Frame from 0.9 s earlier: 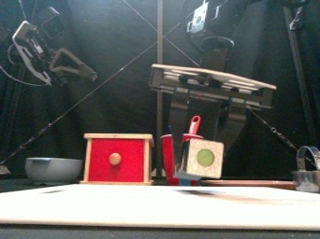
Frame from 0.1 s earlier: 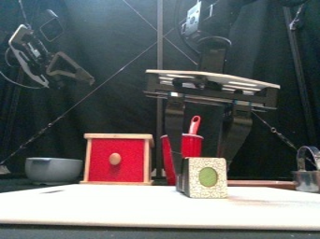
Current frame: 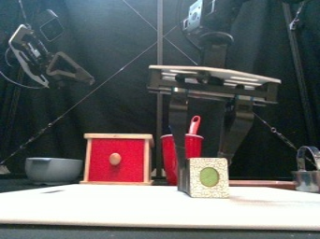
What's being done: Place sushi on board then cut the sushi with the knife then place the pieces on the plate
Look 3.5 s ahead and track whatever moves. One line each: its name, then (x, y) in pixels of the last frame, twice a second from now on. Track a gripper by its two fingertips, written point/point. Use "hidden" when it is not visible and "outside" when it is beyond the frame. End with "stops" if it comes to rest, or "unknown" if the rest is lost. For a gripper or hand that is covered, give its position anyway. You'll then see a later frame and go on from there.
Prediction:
robot's left gripper: (84, 81)/(84, 81) (84, 81)/(84, 81) (84, 83)/(84, 83) (85, 86)/(85, 86) (87, 88)/(87, 88) (87, 89)/(87, 89) stops
robot's right gripper: (172, 145)/(215, 153) (175, 102)/(211, 113) (197, 81)/(215, 91) (202, 82)/(212, 94) (198, 104)/(203, 117) (186, 112)/(191, 126) (185, 114)/(189, 129) (188, 121)/(192, 135)

